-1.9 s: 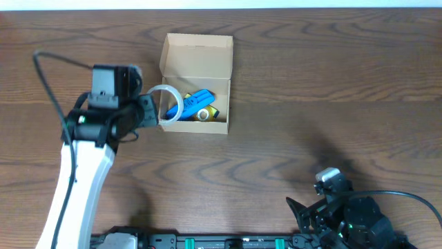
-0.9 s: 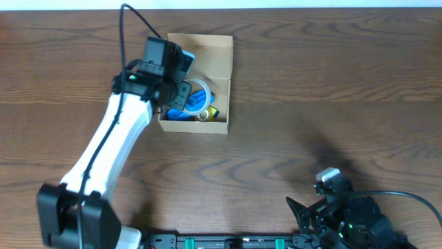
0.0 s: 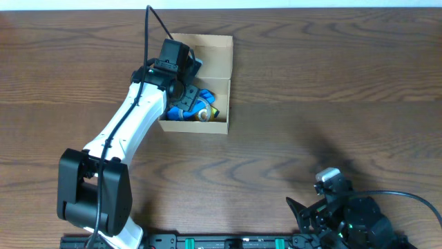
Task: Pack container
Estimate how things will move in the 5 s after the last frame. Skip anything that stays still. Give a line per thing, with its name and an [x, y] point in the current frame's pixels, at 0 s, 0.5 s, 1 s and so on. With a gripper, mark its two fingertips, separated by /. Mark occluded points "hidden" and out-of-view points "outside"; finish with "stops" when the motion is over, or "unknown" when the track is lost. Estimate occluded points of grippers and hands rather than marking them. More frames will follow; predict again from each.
robot's left gripper: [174, 89]/[194, 100] [170, 73]/[199, 86] [166, 78]/[197, 89] [158, 65]/[191, 73] [114, 56]/[147, 52] [120, 53]/[121, 53] [135, 59]/[135, 59] [145, 56]/[145, 55] [160, 62]/[160, 62] [166, 57]/[166, 57] [169, 60]/[169, 59]
robot's right gripper: [288, 199]/[320, 180] [288, 199]/[320, 180] [277, 197]/[305, 175] [262, 158]/[296, 146] [252, 74]/[252, 74] [272, 43]/[272, 43] [265, 52]/[265, 52] [252, 60]/[252, 60] [238, 63]/[238, 63] [227, 56]/[227, 56] [222, 47]/[222, 47]

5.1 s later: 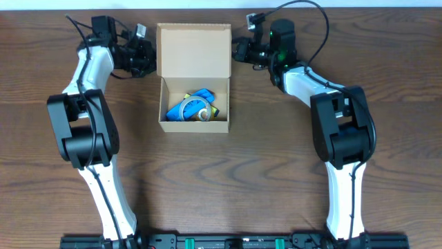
cardboard box with hinged lid: [194, 78] [195, 80] [193, 89] [192, 104] [194, 104] [198, 102] [202, 100] [205, 98] stops
robot's left gripper: [168, 61]/[168, 60] [164, 51]/[164, 51] [166, 53]/[167, 53] [154, 64]/[154, 64] [126, 84]/[127, 84] [122, 86]/[122, 85] [106, 93]/[138, 79] [97, 90]/[132, 77] [89, 123]/[128, 111] [114, 175]/[149, 166] [120, 184]/[149, 168]
robot's right gripper: [221, 44]/[221, 44] [223, 49]/[223, 49] [220, 54]/[220, 54] [210, 81]/[210, 81] [195, 103]/[195, 103] [196, 108]/[196, 108] [178, 112]/[207, 98] [192, 110]/[222, 87] [248, 148]/[280, 121] [275, 182]/[307, 155] [279, 191]/[310, 165]

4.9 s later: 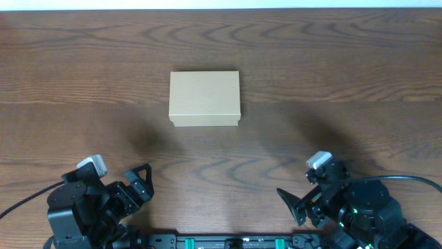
robot's left gripper: [120, 182]/[149, 166] [101, 180]/[131, 160] [100, 169]/[135, 157] [114, 170]/[147, 164] [115, 171]/[149, 167] stops
robot's right gripper: [278, 190]/[309, 164] [280, 193]/[311, 168] [280, 194]/[311, 168] [280, 194]/[311, 168] [280, 194]/[311, 168] [280, 194]/[311, 168] [282, 189]/[314, 165] [306, 164]/[344, 158] [315, 163]/[352, 165] [309, 166]/[344, 165] [309, 167]/[344, 165]

